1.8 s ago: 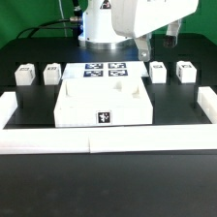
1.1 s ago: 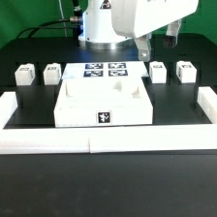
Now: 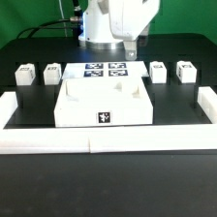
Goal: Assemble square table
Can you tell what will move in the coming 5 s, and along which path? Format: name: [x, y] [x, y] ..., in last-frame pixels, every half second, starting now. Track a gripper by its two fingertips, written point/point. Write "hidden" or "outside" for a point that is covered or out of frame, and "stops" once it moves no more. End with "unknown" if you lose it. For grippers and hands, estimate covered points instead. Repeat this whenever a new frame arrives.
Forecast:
white square tabletop: [104, 101] [104, 101] [104, 101] [102, 103] [102, 103] [128, 106] [154, 108] [164, 109] stops
gripper: [131, 58]/[138, 47] [104, 82]/[103, 70] [97, 93]/[97, 82] [97, 88]/[97, 86] [96, 88]/[97, 87] [123, 93]/[123, 92] [148, 95]/[148, 94] [149, 95]/[148, 94] [149, 100]/[147, 89] [150, 102]/[146, 88] [153, 89]/[155, 75]

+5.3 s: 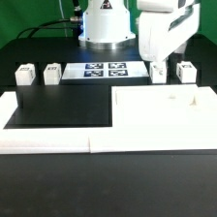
white table leg with tags: [186, 72] [186, 72] [186, 72] [186, 72] [186, 72] [186, 72] [187, 72] [187, 72] [186, 62] [187, 32] [193, 30]
gripper: [164, 75]/[175, 63] [175, 69]/[199, 61] [176, 68]/[207, 63] [174, 67]/[204, 63] [182, 69]/[211, 67] [179, 69]/[207, 67] [178, 71]/[205, 69] [185, 70]/[198, 70] [184, 64]/[196, 62] [184, 24]/[199, 22] [186, 21]/[201, 18]

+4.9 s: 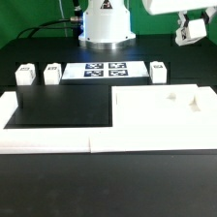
white table leg with tags: [191, 32] [199, 20] [198, 30] [199, 44] [203, 63] [204, 74] [205, 85] [205, 94] [206, 96] stops
gripper: [186, 26]/[201, 24] [193, 8]/[210, 5] [187, 12]/[205, 9] [186, 23]/[205, 21] [191, 42]/[209, 40] [194, 58]/[211, 56] [194, 67]/[211, 65] [193, 75]/[210, 72] [194, 77]/[211, 74] [183, 79]/outside [184, 79]/outside

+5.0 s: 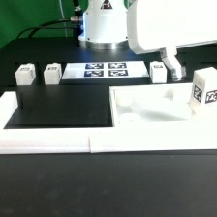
white table leg with tags: [206, 96] [206, 96] [206, 96] [206, 96] [202, 96] [201, 95] [202, 96] [204, 96] [206, 96] stops
gripper: [184, 79]/outside [190, 79]/outside [187, 84]/outside [182, 87]/outside [182, 93]/[215, 83] [190, 90]/[210, 86] [199, 88]/outside [201, 87]/[215, 93] [203, 86]/[214, 92] [190, 83]/outside [189, 90]/outside

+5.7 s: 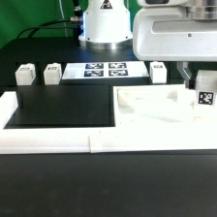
gripper: [197, 89]/outside [193, 88]/[209, 92] [200, 84]/[209, 91] [192, 79]/outside [188, 85]/outside [200, 89]/outside [198, 88]/[215, 91] [203, 90]/[211, 95] [195, 91]/outside [187, 93]/outside [191, 96]/outside

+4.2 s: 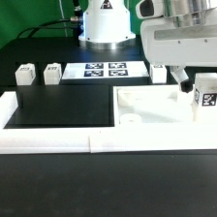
gripper: [191, 92]/outside [187, 95]/outside [197, 96]/outside [196, 95]/[213, 98] [212, 95]/outside [199, 94]/outside [189, 97]/outside [190, 100]/outside [198, 98]/outside [198, 96]/[213, 101] [203, 95]/[211, 101]

